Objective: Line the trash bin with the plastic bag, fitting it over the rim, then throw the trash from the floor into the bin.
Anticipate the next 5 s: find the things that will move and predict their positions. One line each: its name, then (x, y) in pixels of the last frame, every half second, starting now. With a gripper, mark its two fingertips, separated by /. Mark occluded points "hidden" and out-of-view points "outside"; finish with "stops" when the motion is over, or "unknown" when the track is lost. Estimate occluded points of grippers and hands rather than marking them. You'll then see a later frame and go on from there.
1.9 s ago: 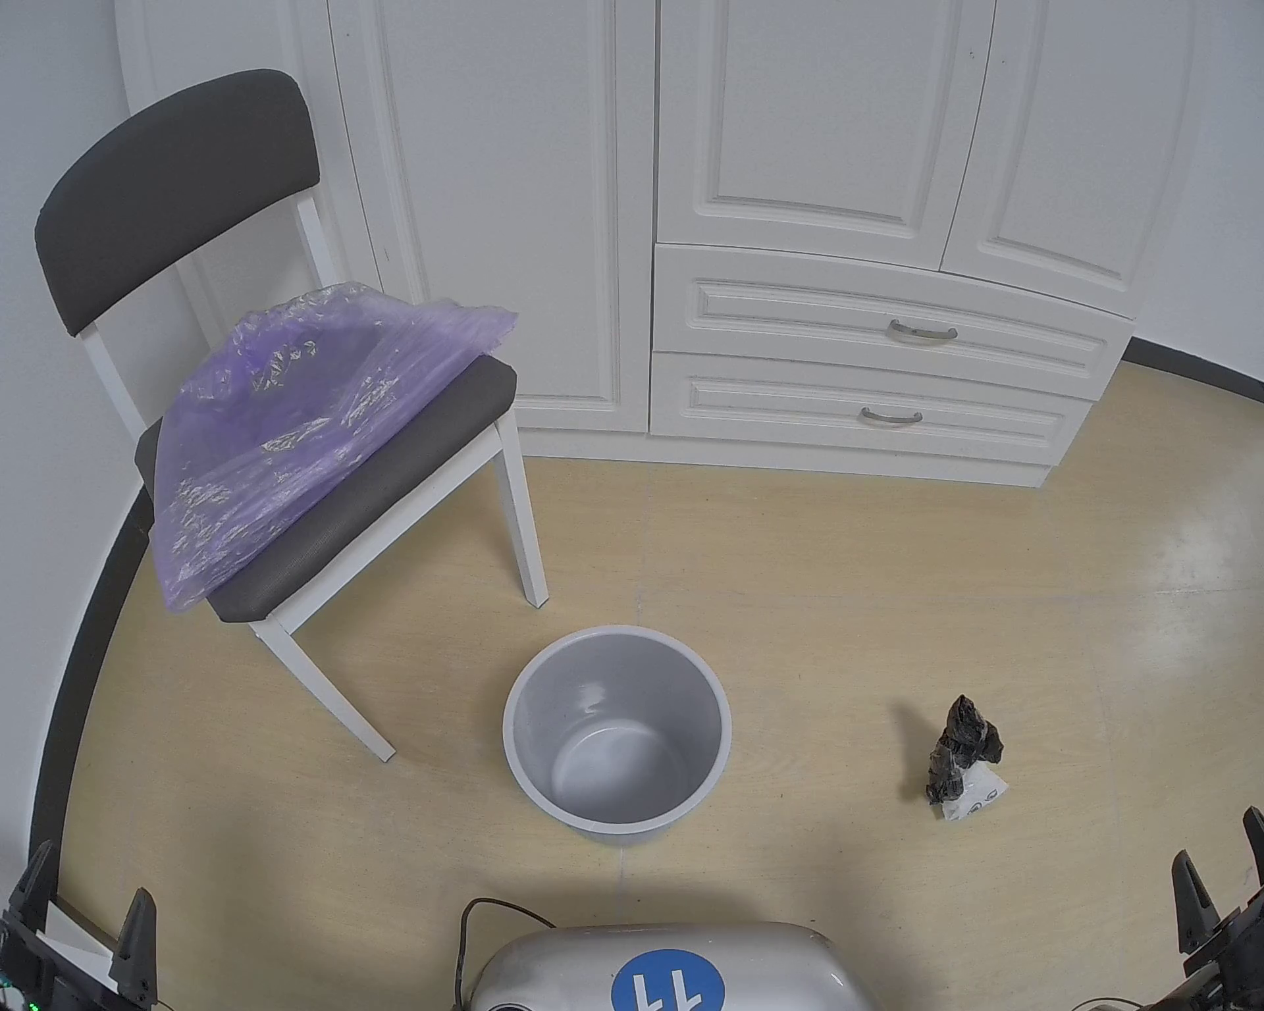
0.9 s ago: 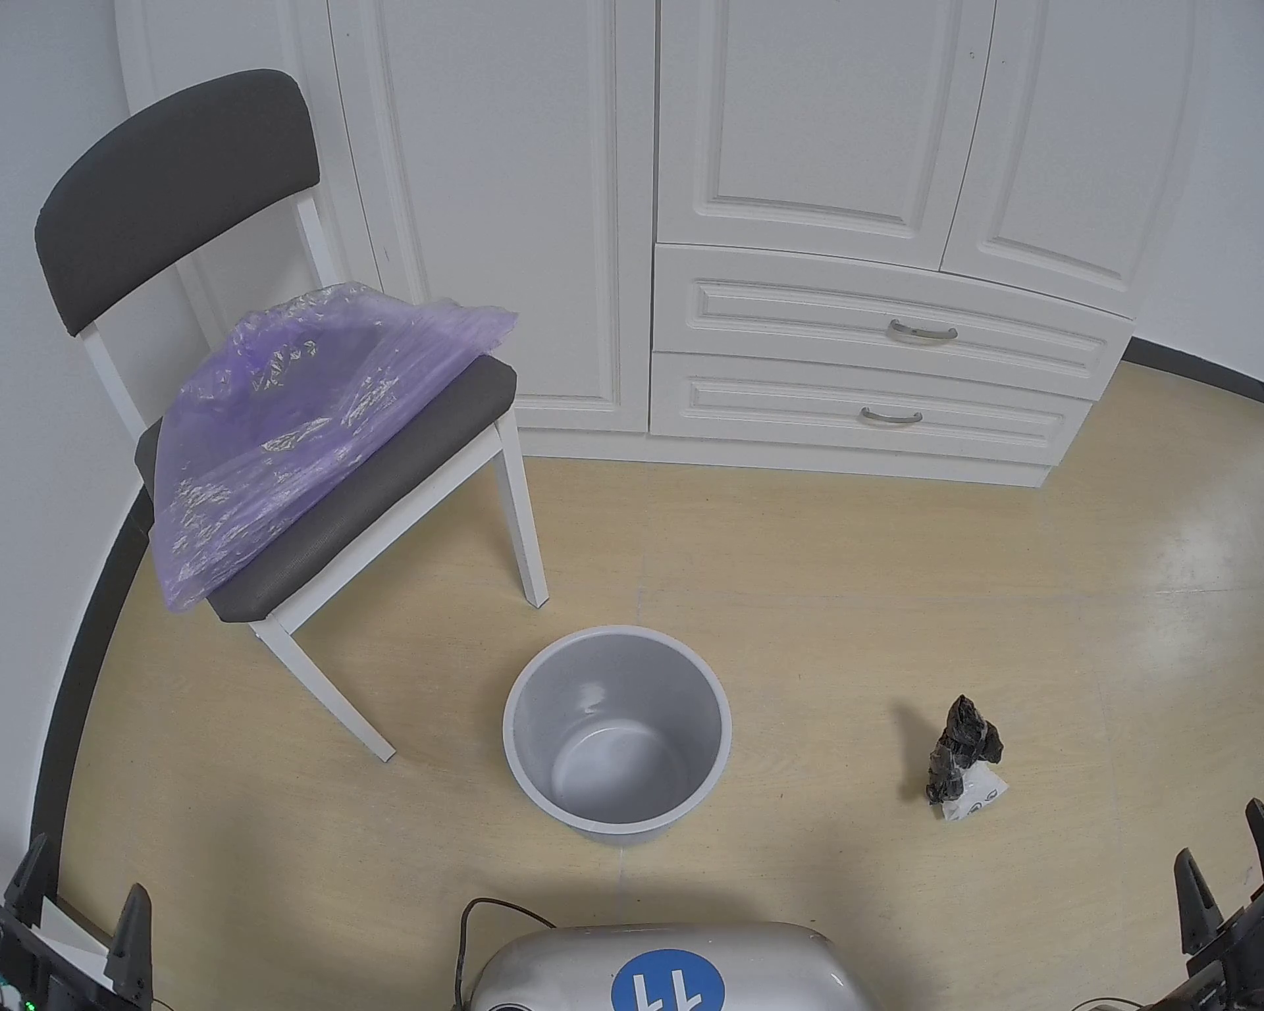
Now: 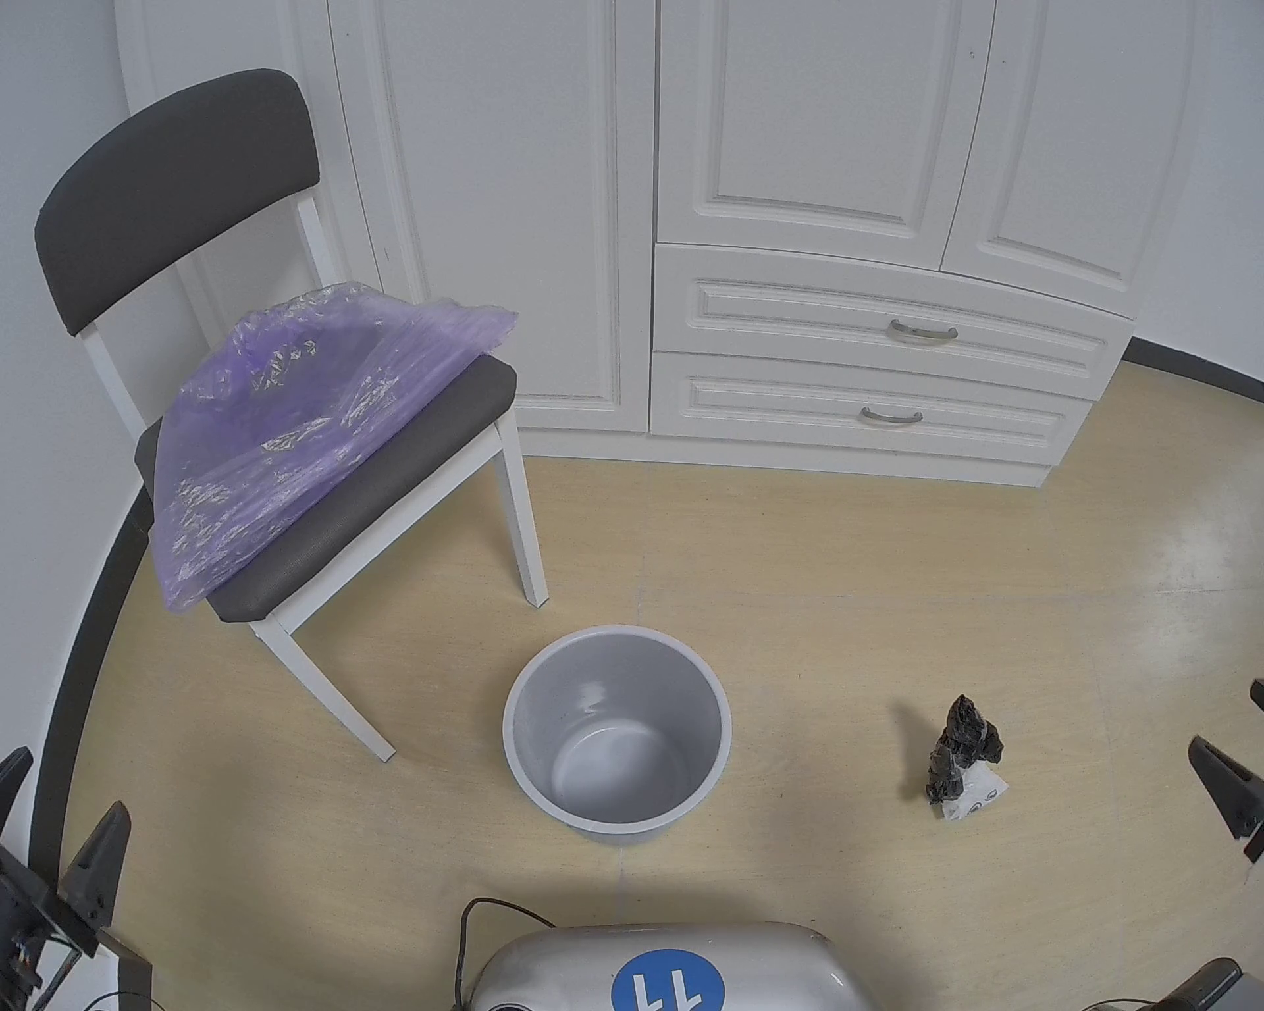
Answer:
purple plastic bag: (306, 423) (306, 423) (306, 423) (306, 423) (308, 416) (312, 406) (316, 395) (313, 397) (310, 399) (341, 410) (376, 419)
robot's left gripper: (30, 755)/(120, 806) (65, 678)/(162, 720) (95, 587)/(190, 641) (131, 525)/(215, 583) (119, 502)/(198, 553) (102, 404)/(185, 439) (120, 422)/(200, 459) (173, 453)/(178, 455) (184, 480)/(188, 482) (226, 461)/(231, 462) (292, 392)/(298, 392)
robot's right gripper: (1195, 742)/(1252, 688) (1129, 623)/(1190, 586) (1140, 604)/(1212, 557) (1161, 595)/(1231, 548) (1163, 590)/(1233, 544) (1168, 582)/(1237, 540) (1171, 578)/(1240, 537) (1170, 581)/(1239, 537) (1147, 614)/(1220, 560) (1123, 606)/(1193, 537) (1018, 630)/(1091, 567)

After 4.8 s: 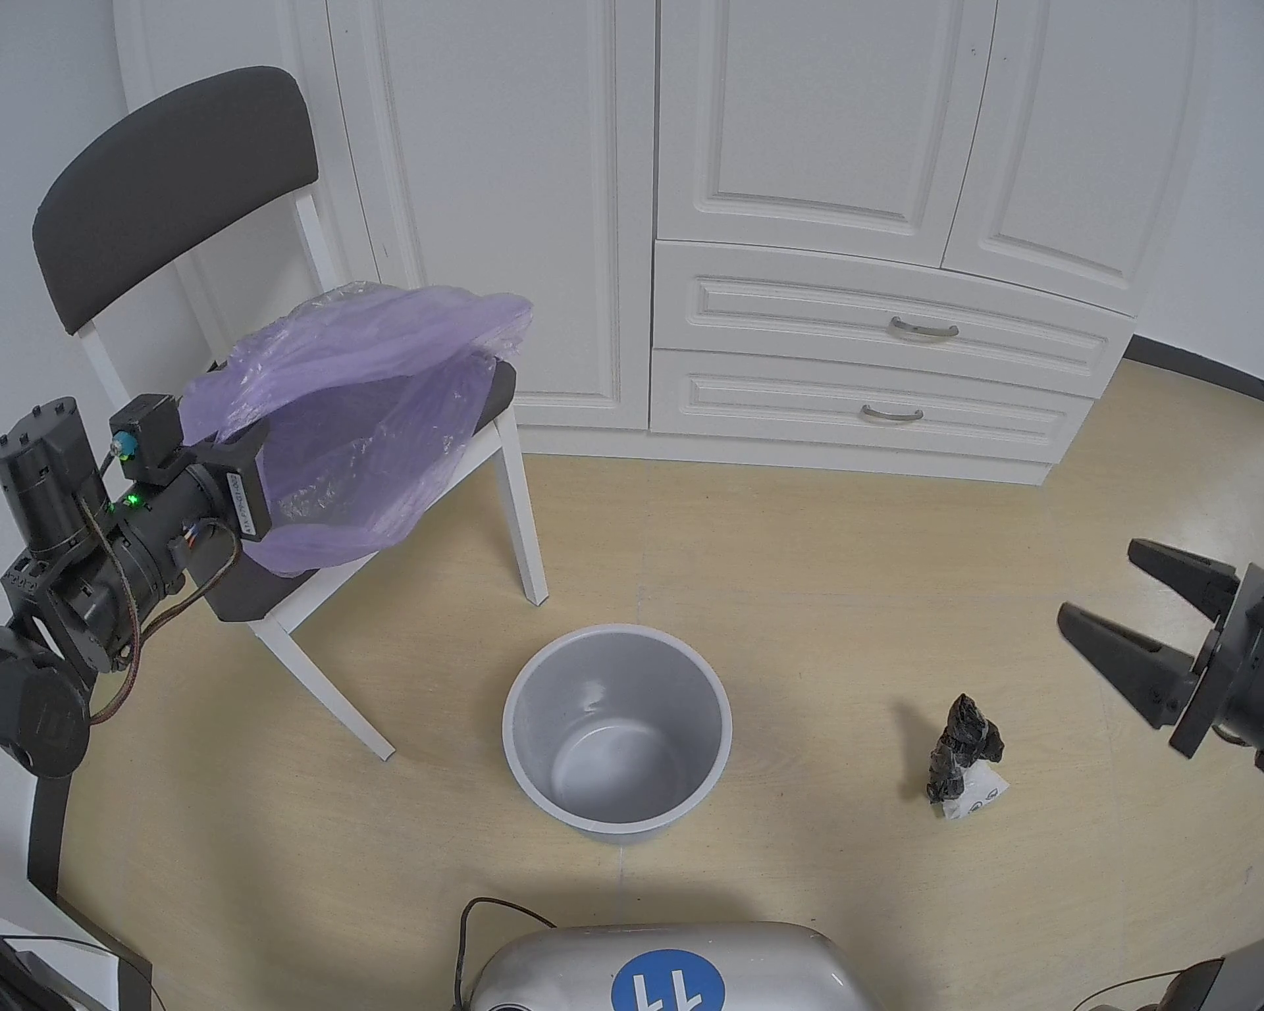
purple plastic bag: (359, 417) (401, 426) (439, 450) (458, 517) (461, 575) (446, 604) (404, 606) (361, 607) (325, 604) (301, 597) (296, 601)
robot's left gripper: (257, 421)/(262, 421) (335, 374)/(342, 375) (351, 361)/(358, 362) (398, 359)/(405, 361) (389, 347)/(397, 350) (303, 320)/(308, 324) (125, 257)/(121, 259) (56, 188)/(49, 188) outside outside outside
robot's right gripper: (1068, 612)/(1133, 550) (956, 661)/(1039, 595) (879, 644)/(982, 596) (765, 691)/(872, 664) (719, 712)/(818, 710) (722, 665)/(812, 690) (717, 639)/(794, 664) (716, 764)/(783, 757) (708, 781)/(778, 773) (703, 798)/(776, 789) (702, 788)/(774, 775)

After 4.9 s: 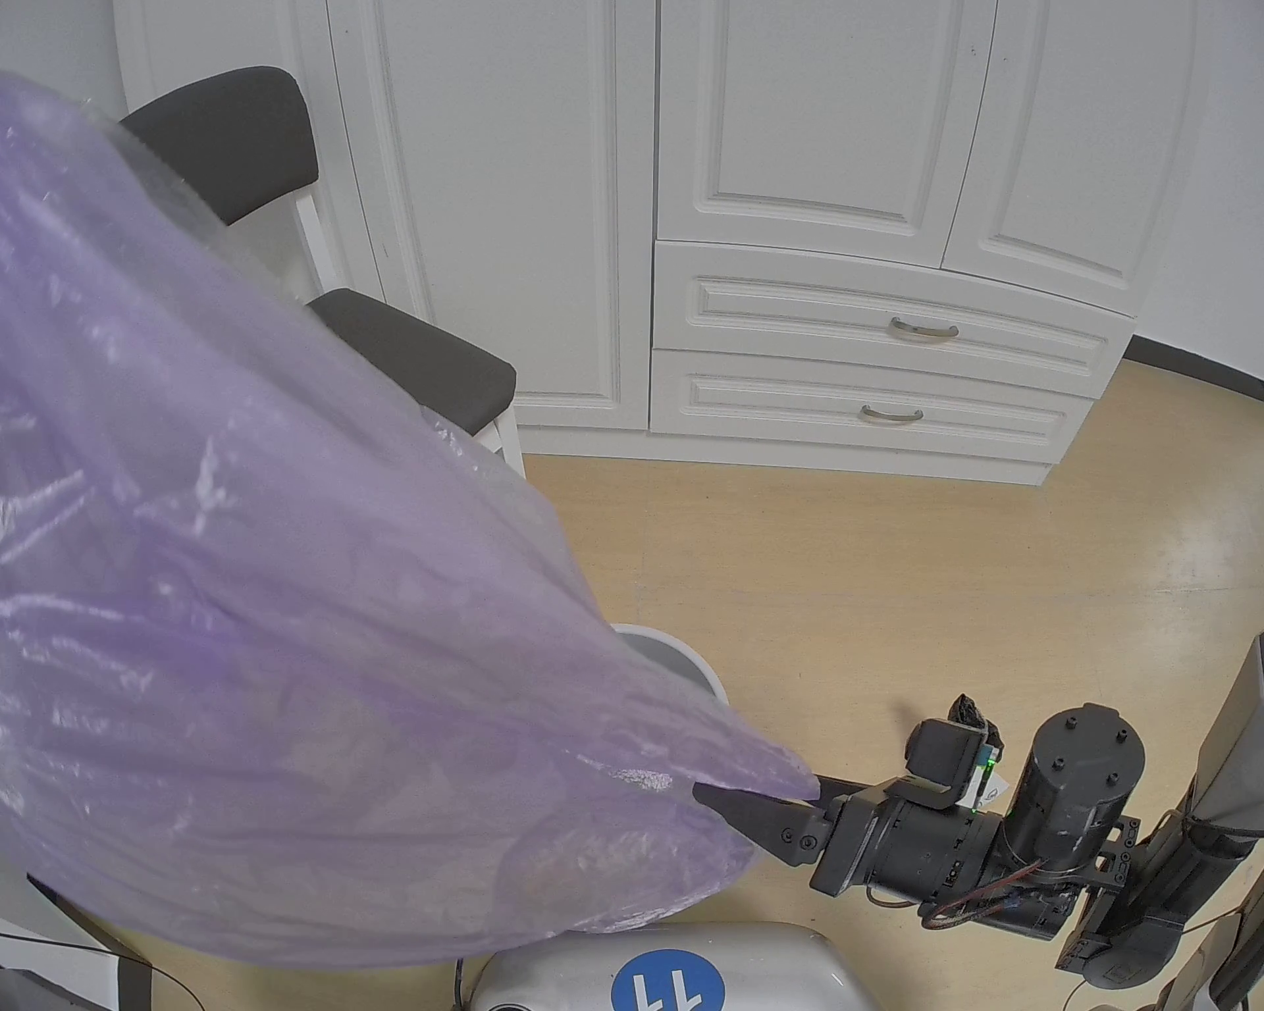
purple plastic bag: (298, 600) (287, 607) (277, 617) (269, 626) (264, 624) (258, 616) (257, 609) (258, 603) (293, 589) (438, 604) (577, 632)
robot's left gripper: outside outside outside outside outside outside outside outside (1, 165)/outside (254, 286)/(254, 286) (422, 420)/(429, 422)
robot's right gripper: (703, 788)/(774, 775) (694, 790)/(766, 776) (660, 834)/(738, 811) (642, 861)/(721, 832) (631, 864)/(711, 837) (607, 836)/(691, 821) (603, 829)/(686, 815) (603, 830)/(686, 817) (661, 779)/(665, 778) (739, 702)/(743, 701) (849, 650)/(854, 650)

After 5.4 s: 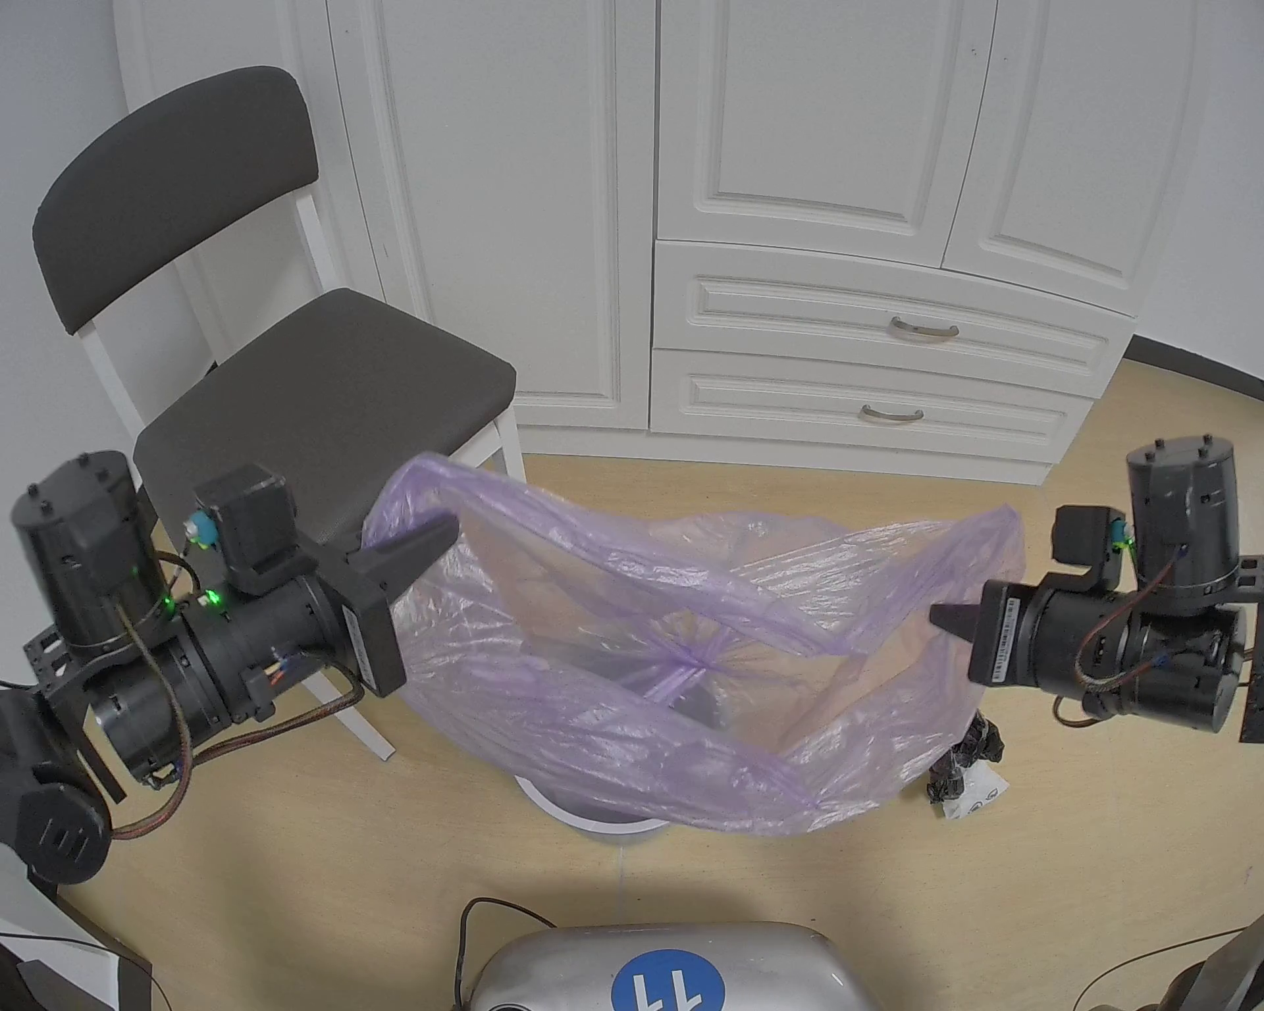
purple plastic bag: (687, 656) (674, 657) (660, 659) (654, 665) (650, 671) (668, 659) (699, 644) (646, 673) (611, 709) (621, 720) (647, 714)
robot's left gripper: (444, 522)/(451, 526) (378, 622)/(383, 626) (377, 576)/(383, 579) (369, 573)/(375, 575) (361, 562)/(366, 564) (443, 542)/(449, 544) (561, 544)/(568, 547) (509, 542)/(516, 544) (510, 572)/(516, 575) (544, 553)/(550, 555) (575, 570)/(580, 570)
robot's right gripper: (934, 616)/(939, 616) (987, 669)/(992, 666) (963, 657)/(969, 654) (955, 673)/(960, 670) (953, 679)/(958, 677) (886, 643)/(891, 641) (805, 681)/(811, 678) (766, 698)/(772, 696) (723, 732)/(727, 731) (739, 724)/(743, 724) (780, 685)/(784, 685)

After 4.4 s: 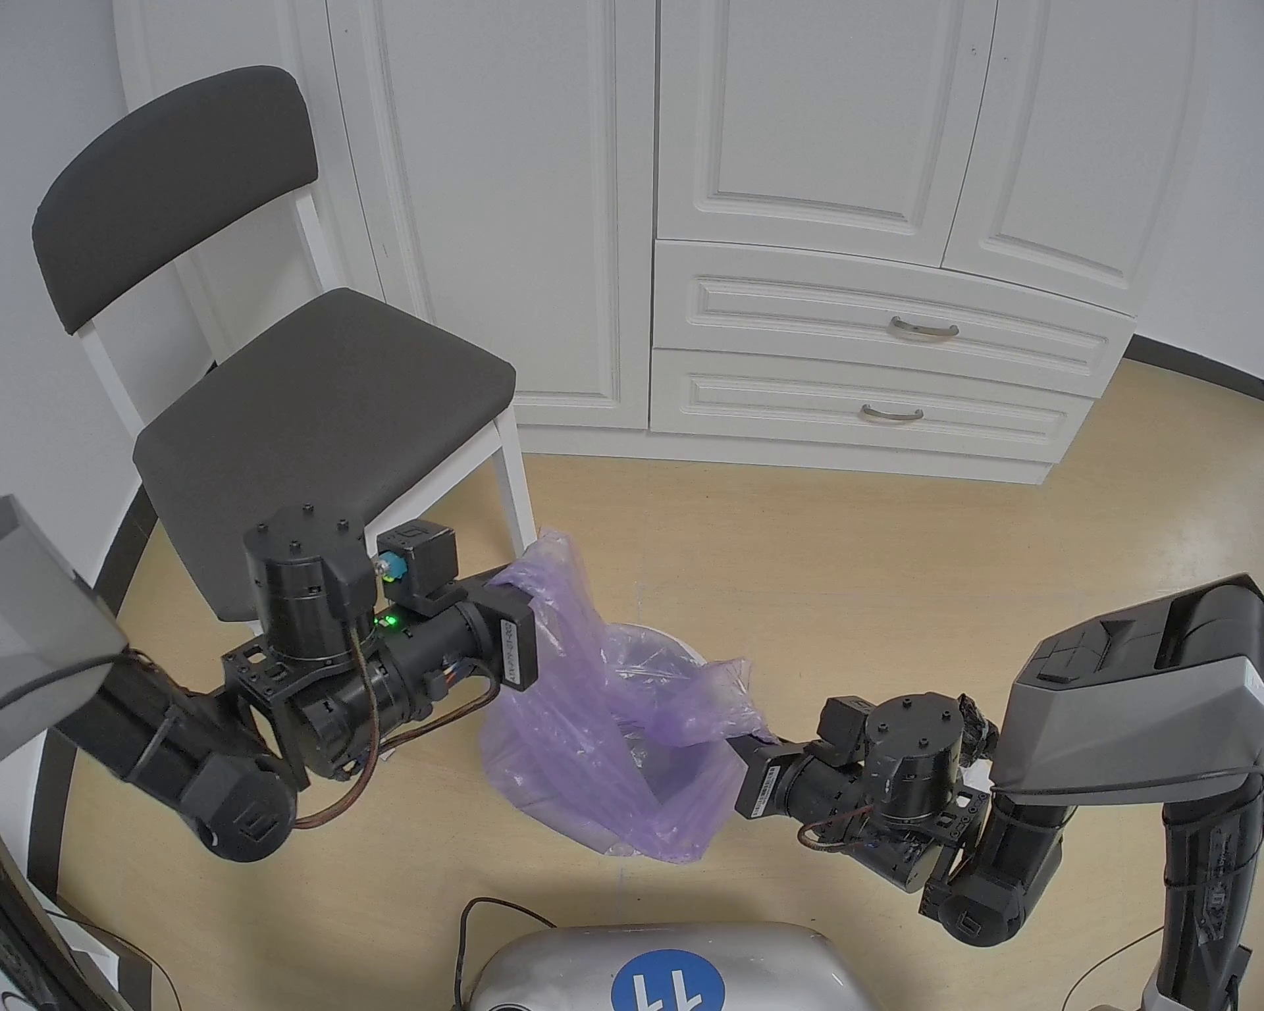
purple plastic bag: (614, 723) (648, 709) (645, 733) (641, 748) (641, 747) (644, 742) (643, 764) (650, 762) (638, 744) (637, 733) (642, 728)
robot's left gripper: (533, 567)/(539, 569) (574, 558)/(579, 559) (577, 595)/(582, 595) (592, 632)/(597, 632) (595, 615)/(600, 615) (597, 632)/(602, 631) (575, 669)/(579, 670) (538, 680)/(543, 682) (487, 647)/(491, 649) (473, 633)/(477, 635) (453, 634)/(457, 636)
robot's right gripper: (732, 730)/(736, 730) (776, 688)/(780, 688) (770, 701)/(774, 702) (731, 746)/(735, 746) (725, 698)/(729, 699) (721, 714)/(724, 715) (719, 741)/(724, 741) (778, 745)/(782, 743) (805, 714)/(810, 713) (819, 697)/(823, 696) (852, 681)/(855, 680)

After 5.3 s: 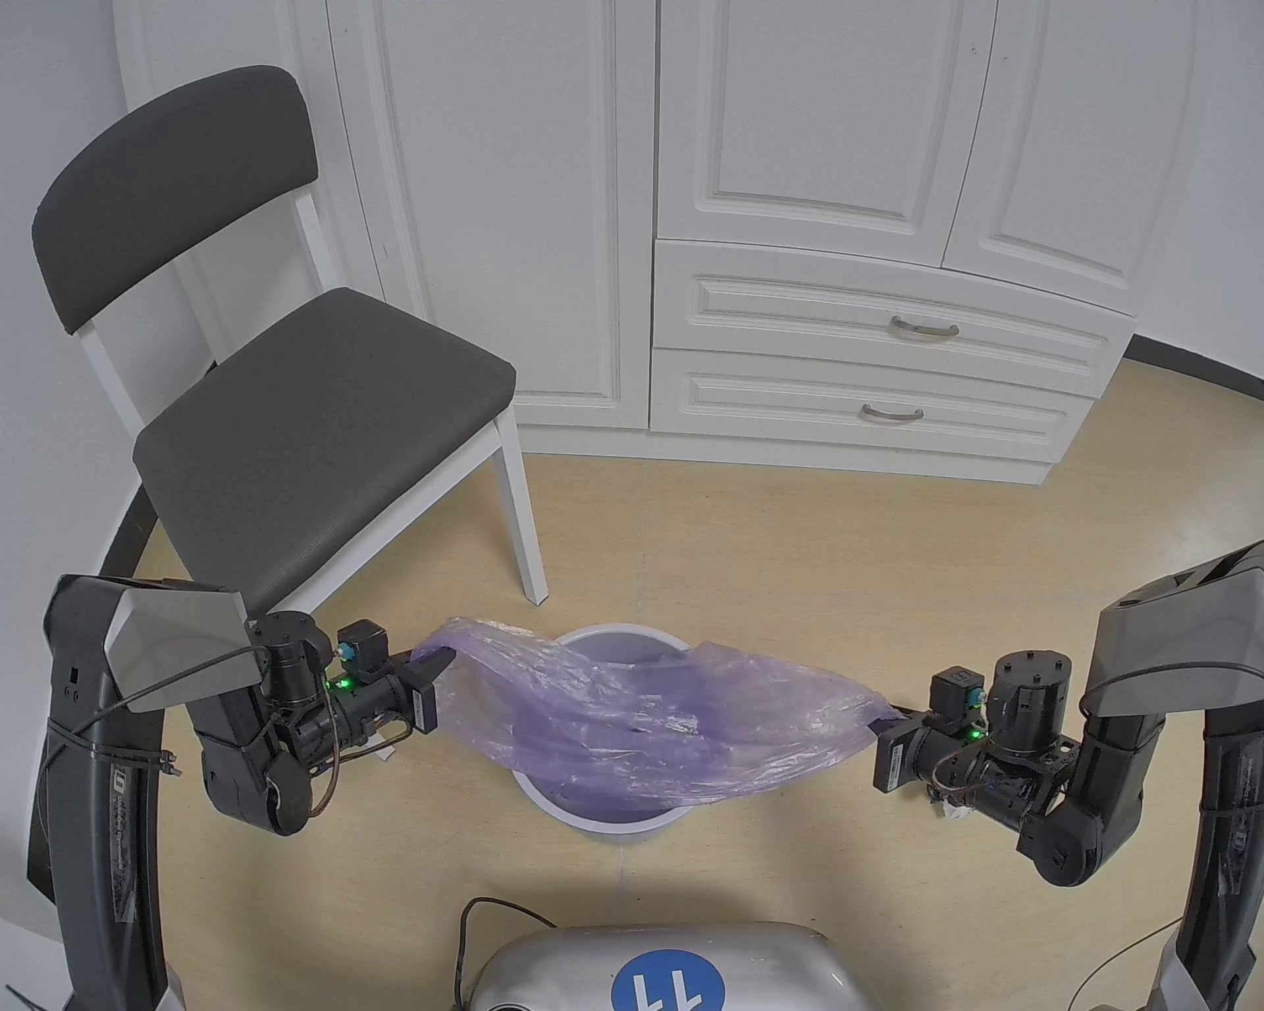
purple plastic bag: (646, 725) (648, 729) (650, 729) (649, 755) (649, 767) (652, 775) (649, 769) (648, 768) (648, 770) stops
robot's left gripper: (448, 646)/(451, 648) (443, 662)/(447, 664) (464, 660)/(468, 663) (503, 702)/(507, 704) (478, 737)/(482, 739) (478, 746)/(482, 748) (472, 739)/(476, 742) (476, 715)/(480, 717) (479, 713)/(483, 715) (469, 702)/(473, 704) (440, 690)/(498, 724)
robot's right gripper: (864, 710)/(868, 708) (879, 748)/(883, 746) (870, 736)/(874, 734) (836, 764)/(840, 762) (860, 803)/(864, 801) (866, 842)/(869, 839) (864, 829)/(867, 826) (856, 819)/(860, 816) (831, 851)/(903, 791) (837, 817)/(907, 746) (765, 702)/(856, 644)

